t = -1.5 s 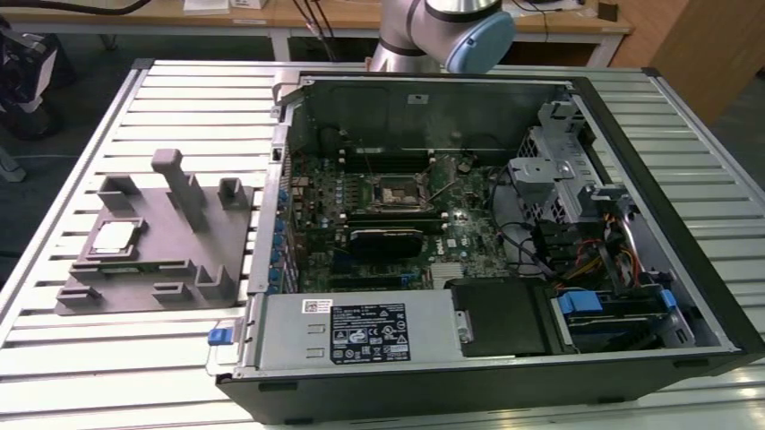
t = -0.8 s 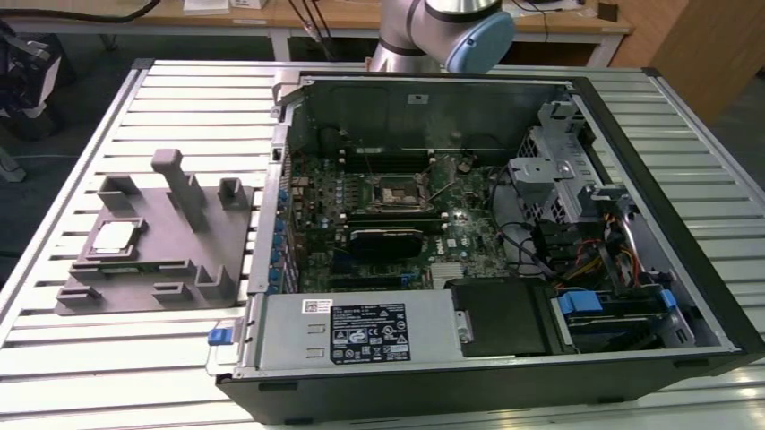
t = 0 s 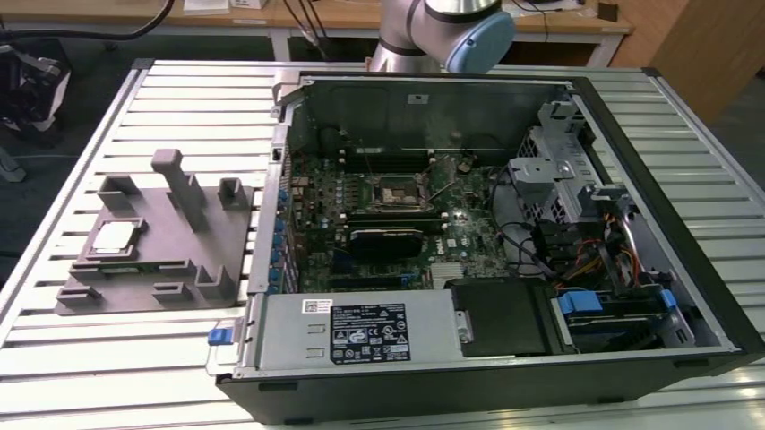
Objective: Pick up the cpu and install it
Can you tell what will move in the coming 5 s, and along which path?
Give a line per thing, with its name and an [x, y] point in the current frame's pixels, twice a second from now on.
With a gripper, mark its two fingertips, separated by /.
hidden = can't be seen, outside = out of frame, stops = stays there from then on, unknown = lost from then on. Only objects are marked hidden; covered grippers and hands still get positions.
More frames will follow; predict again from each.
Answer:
gripper: [61, 156]/[60, 156] [69, 159]/[57, 159] [79, 162]/[48, 161] [87, 164]/[41, 165] [88, 168]/[43, 169] [90, 171]/[45, 173] [92, 174]/[47, 175] [94, 176]/[49, 177] [95, 177]/[50, 178] stops

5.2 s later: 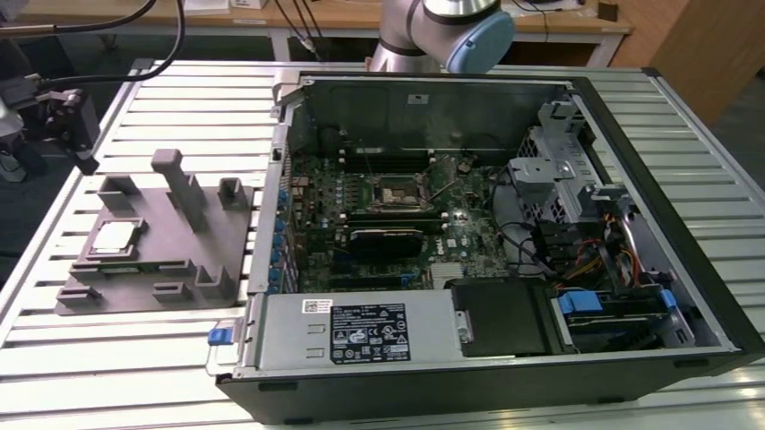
gripper: [98, 181]/[54, 182] [99, 183]/[55, 184] [101, 184]/[57, 186] [102, 186]/[59, 188] [103, 188]/[60, 189] [105, 190]/[62, 191] [106, 192]/[64, 193] [108, 193]/[65, 195] [109, 195]/[67, 197] [111, 198]/[70, 200] [114, 201]/[73, 203]

